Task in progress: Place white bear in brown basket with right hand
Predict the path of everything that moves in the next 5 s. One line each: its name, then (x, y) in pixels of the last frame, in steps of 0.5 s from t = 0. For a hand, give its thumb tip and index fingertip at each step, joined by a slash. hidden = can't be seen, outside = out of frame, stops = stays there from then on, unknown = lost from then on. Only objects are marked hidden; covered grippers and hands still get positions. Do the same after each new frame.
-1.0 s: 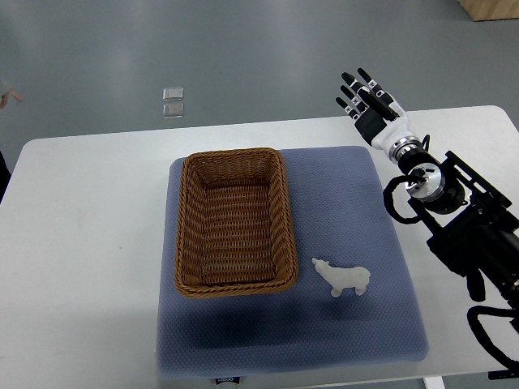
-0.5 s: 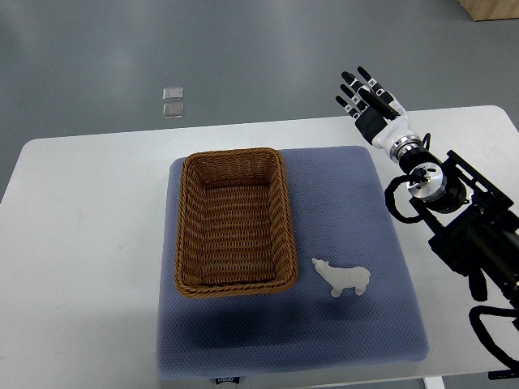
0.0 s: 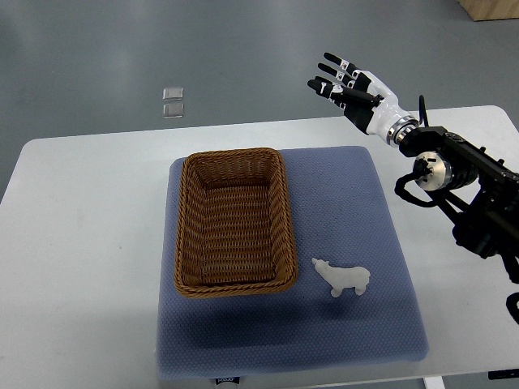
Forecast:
white toy bear: (341, 277) (341, 277) (341, 277) (341, 277) (341, 277) (341, 277) (341, 277) (339, 273) (345, 220) (352, 140) (292, 134)
black and white robot hand: (311, 83)/(326, 56) (359, 164)/(336, 122) (359, 221)/(329, 182) (352, 252)/(323, 212) (351, 271)/(323, 228) (353, 289)/(327, 243) (348, 290)/(325, 249) (342, 281)/(326, 254) (347, 228)/(334, 203) (356, 149)/(340, 123) (295, 141)/(279, 117)

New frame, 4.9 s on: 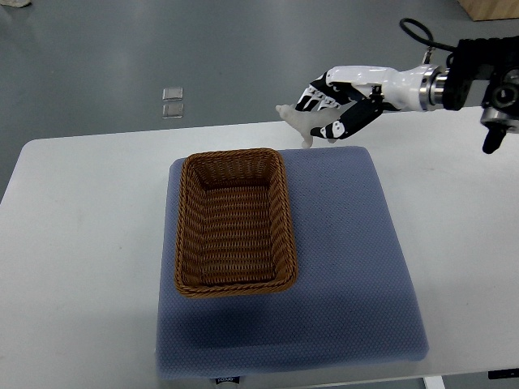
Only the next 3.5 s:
white toy bear: (310, 124) (223, 171) (222, 200) (220, 208) (218, 213) stops
black and white robot hand: (313, 132)/(297, 107) (227, 177)/(212, 156) (225, 208)/(212, 186) (230, 174)/(216, 141) (260, 125)/(258, 95) (324, 83)/(326, 66) (356, 89)/(342, 72) (357, 95)/(343, 78)

